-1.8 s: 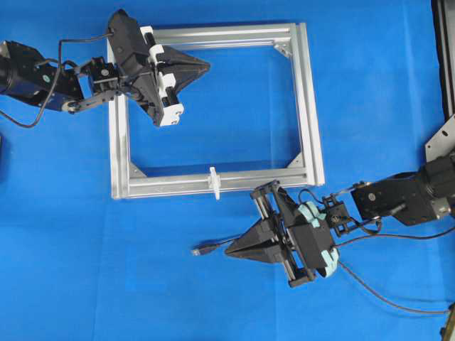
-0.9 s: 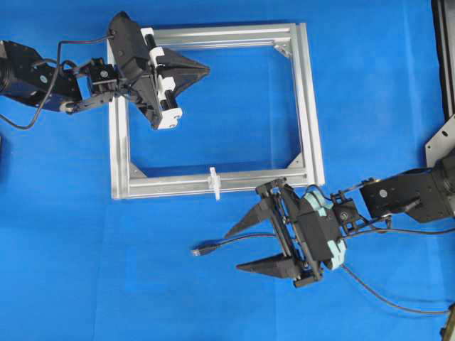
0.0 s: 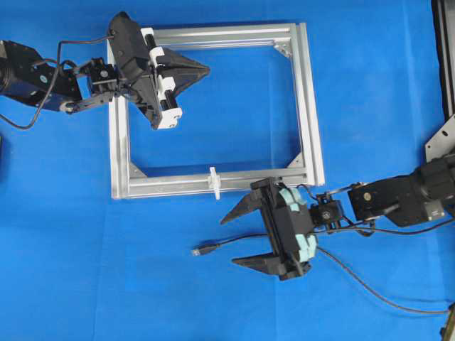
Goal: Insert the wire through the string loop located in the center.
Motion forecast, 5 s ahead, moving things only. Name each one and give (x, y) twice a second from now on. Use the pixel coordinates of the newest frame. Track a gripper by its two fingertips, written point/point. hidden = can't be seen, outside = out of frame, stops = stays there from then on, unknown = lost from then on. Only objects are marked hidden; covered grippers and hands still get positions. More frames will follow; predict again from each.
black wire with USB plug: (326, 253) (326, 253) (326, 253) (326, 253) (327, 251) (328, 249) (328, 249) (328, 249) (328, 248) (345, 240) (348, 227)
robot's right gripper: (234, 268)/(222, 220) (232, 265)/(224, 223) (230, 251)/(227, 236) (228, 244)/(228, 243) (231, 244)/(231, 243) (234, 244)/(234, 242) (235, 244)/(234, 242) (235, 244)/(234, 242) (235, 243)/(235, 242) (258, 236)/(258, 235) (272, 232)/(271, 230)

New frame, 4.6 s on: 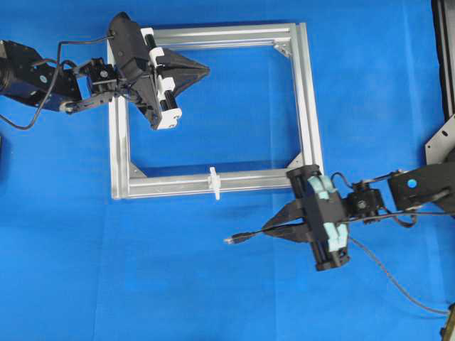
black wire with USB plug: (348, 238) (348, 224) (348, 210) (348, 202) (348, 202) (348, 202) (348, 202) (348, 202) (341, 204) (329, 207) (322, 209)
robot's right gripper: (264, 235)/(264, 233) (272, 231)/(271, 230) (266, 190)/(266, 189) (265, 182)/(265, 181) (265, 182)/(265, 181) (265, 182)/(265, 181) (265, 182)/(265, 181) (265, 182)/(265, 181) (263, 182)/(263, 181) (233, 184)/(233, 183) (221, 185)/(221, 184)

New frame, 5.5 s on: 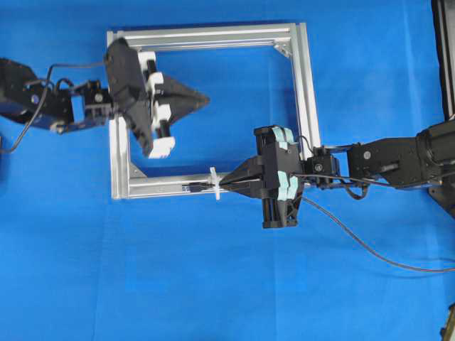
robot's left gripper: (205, 102)/(206, 105) (196, 170)/(196, 173) (194, 174)/(194, 177) (195, 162)/(193, 190) (193, 154)/(191, 202) (195, 158)/(195, 203) (195, 157)/(195, 203) (195, 157)/(195, 203) (195, 158)/(194, 203) (195, 158)/(195, 203) (196, 178)/(196, 185)

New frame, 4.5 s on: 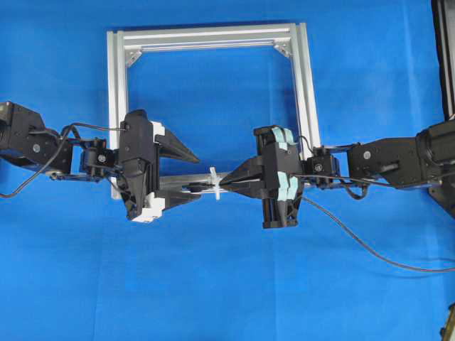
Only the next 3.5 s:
black wire with USB plug: (322, 209) (322, 208) (323, 206) (323, 204) (321, 202) (296, 221) (278, 227) (269, 228)
robot's left gripper: (195, 158)/(195, 203) (196, 178)/(196, 185) (196, 178)/(196, 185) (196, 178)/(196, 184) (195, 175)/(195, 182) (148, 175)/(148, 181) (101, 174)/(100, 180) (94, 173)/(93, 180)
robot's right gripper: (222, 186)/(222, 184) (222, 183)/(222, 182) (223, 184)/(223, 182) (223, 186)/(223, 181) (224, 211)/(223, 163) stops

